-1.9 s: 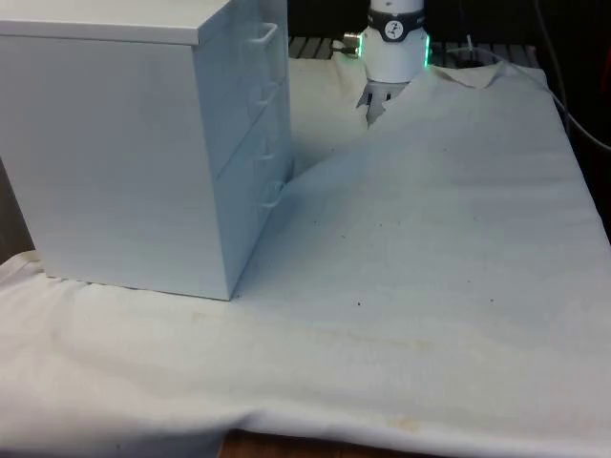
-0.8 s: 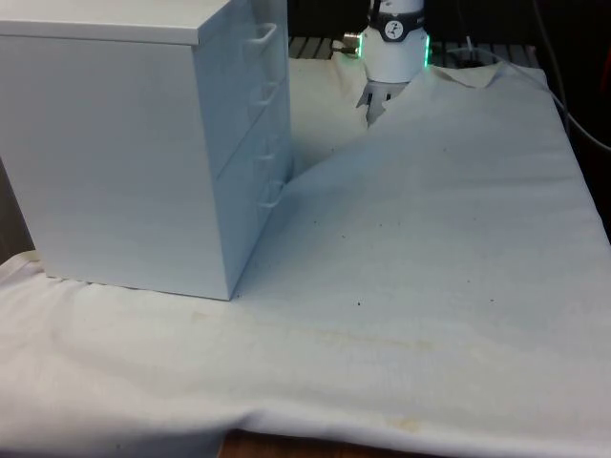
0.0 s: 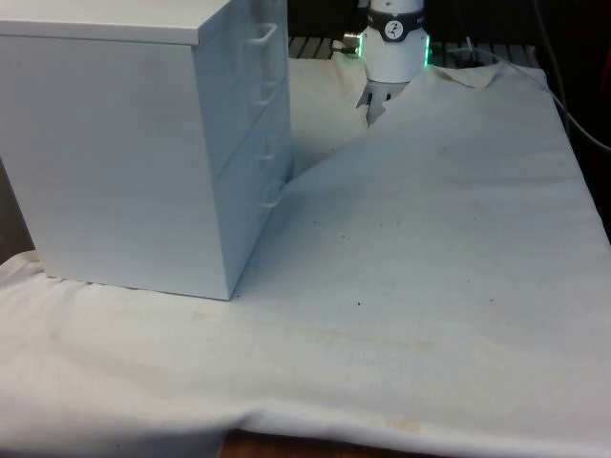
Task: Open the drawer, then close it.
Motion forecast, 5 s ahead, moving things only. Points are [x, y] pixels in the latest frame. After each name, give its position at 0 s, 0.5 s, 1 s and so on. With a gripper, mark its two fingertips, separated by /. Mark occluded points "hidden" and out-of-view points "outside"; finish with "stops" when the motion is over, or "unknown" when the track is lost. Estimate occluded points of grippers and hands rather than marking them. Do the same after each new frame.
white drawer with handle: [153, 44] [153, 44] [153, 44] [153, 44] [153, 44] [172, 42] [204, 41] [244, 42] [283, 47] [307, 52] [305, 68]
black robot gripper: [279, 0]/[346, 27] [276, 1]/[345, 34] [270, 10]/[339, 51] [258, 34]/[324, 76] [261, 38]/[297, 71] [284, 37]/[299, 54] [316, 35]/[320, 44] [355, 35]/[357, 48] [391, 42]/[393, 57] [413, 48]/[414, 62] [406, 47]/[425, 69]

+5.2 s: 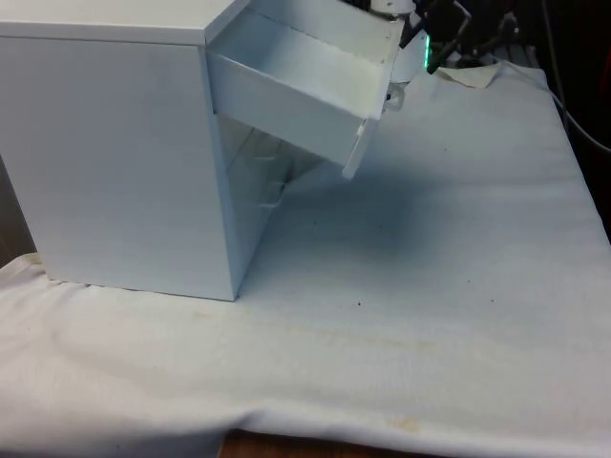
white drawer with handle: [302, 76] [302, 76] [302, 76] [300, 76] [299, 75] [298, 74] [283, 65] [268, 55] [247, 50] [215, 49] [186, 48]
black robot gripper: [401, 46]/[430, 72] [407, 35]/[466, 90] [431, 71]/[483, 123] [419, 81]/[455, 119] [408, 92]/[427, 115] [396, 103]/[399, 112] [387, 84]/[389, 93] [378, 65]/[379, 73] [353, 54]/[355, 63] [323, 54]/[325, 63] [294, 53]/[297, 61]

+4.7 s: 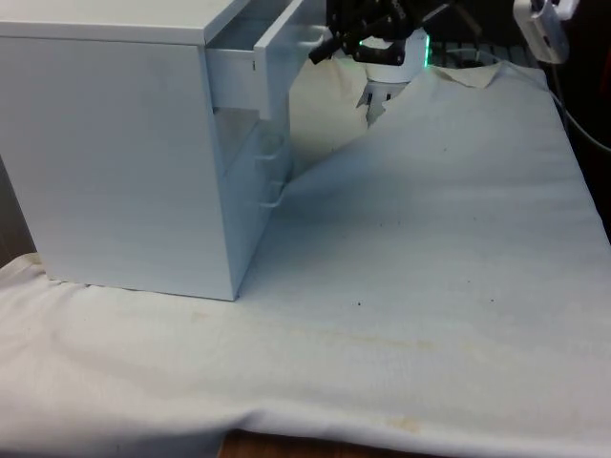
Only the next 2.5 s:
white drawer with handle: [203, 49] [174, 48] [164, 47] [158, 46] stops
black robot gripper: [311, 53]/[313, 62] [283, 52]/[285, 60] [281, 48]/[284, 57] [294, 42]/[297, 50] [321, 32]/[324, 40] [336, 26]/[339, 33]

